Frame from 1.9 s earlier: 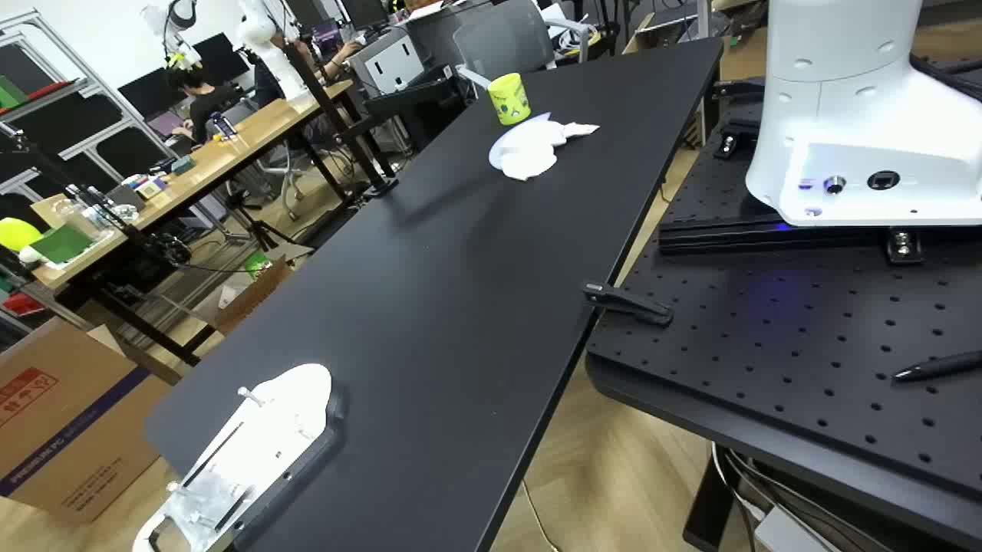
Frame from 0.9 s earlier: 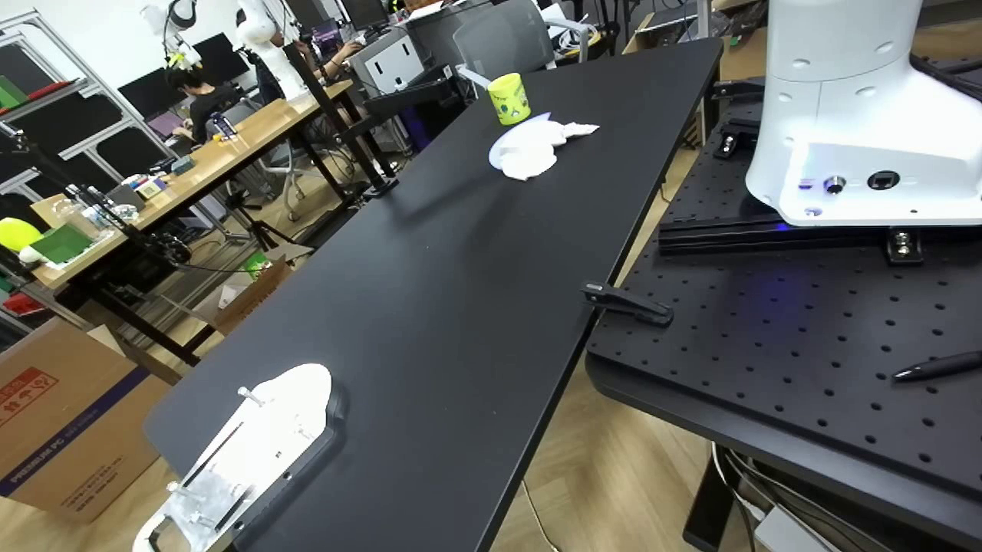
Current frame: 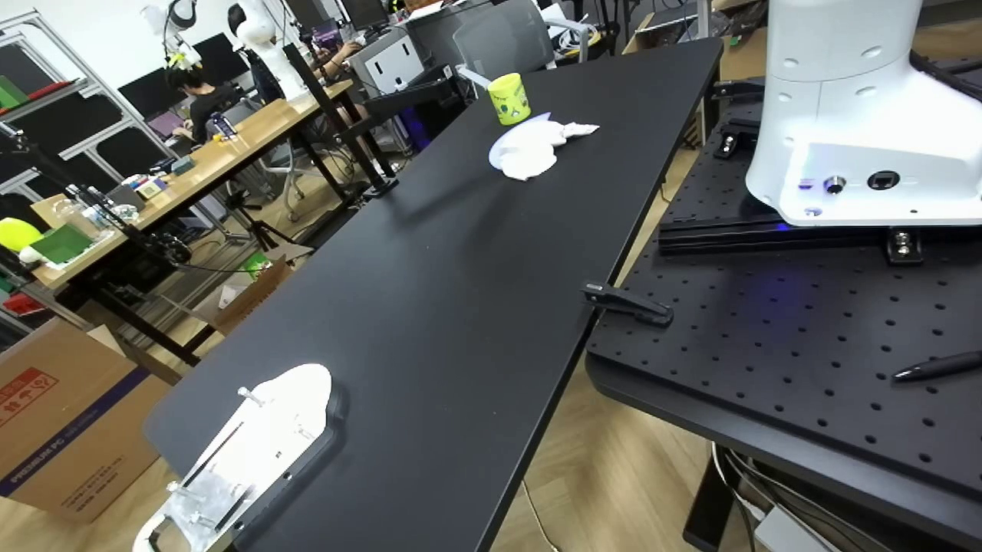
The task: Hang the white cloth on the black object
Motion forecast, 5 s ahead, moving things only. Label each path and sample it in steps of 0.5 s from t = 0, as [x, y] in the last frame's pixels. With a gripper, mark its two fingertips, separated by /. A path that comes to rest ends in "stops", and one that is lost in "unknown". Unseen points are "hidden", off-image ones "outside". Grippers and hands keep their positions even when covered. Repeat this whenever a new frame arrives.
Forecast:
black robot gripper: outside outside outside outside outside outside outside [546, 100]/[555, 74] [543, 123]/[551, 100] [537, 137]/[542, 127] [535, 138]/[539, 134]

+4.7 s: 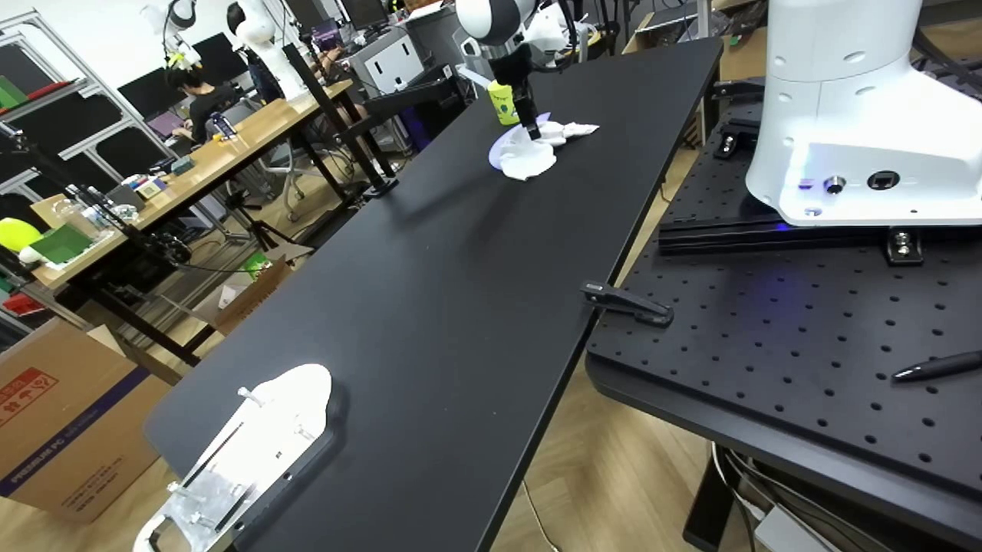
white cloth: [537, 149] [538, 149] [539, 138] [522, 103] [468, 59] [432, 41] [438, 50] [443, 59] [449, 68] [454, 75] [458, 96]
black robot gripper: [535, 140]/[539, 135] [535, 137]/[540, 133] [535, 120]/[539, 116] [515, 74]/[520, 70] outside outside outside [428, 27]/[434, 24] [435, 42]/[441, 38] [439, 44]/[445, 38] [438, 42]/[447, 29]

